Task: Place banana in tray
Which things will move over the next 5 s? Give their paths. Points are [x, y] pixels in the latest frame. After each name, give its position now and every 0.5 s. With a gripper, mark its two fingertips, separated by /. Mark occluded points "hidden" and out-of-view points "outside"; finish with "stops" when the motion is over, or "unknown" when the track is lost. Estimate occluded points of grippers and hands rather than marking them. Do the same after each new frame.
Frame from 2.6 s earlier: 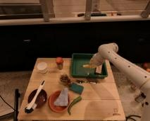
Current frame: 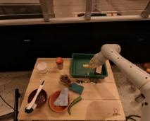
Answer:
small yellow banana: [89, 66] [88, 69] [87, 70] stops
robot's right gripper: [94, 72]/[89, 61] [95, 72]/[89, 59] [95, 71]/[89, 58] stops

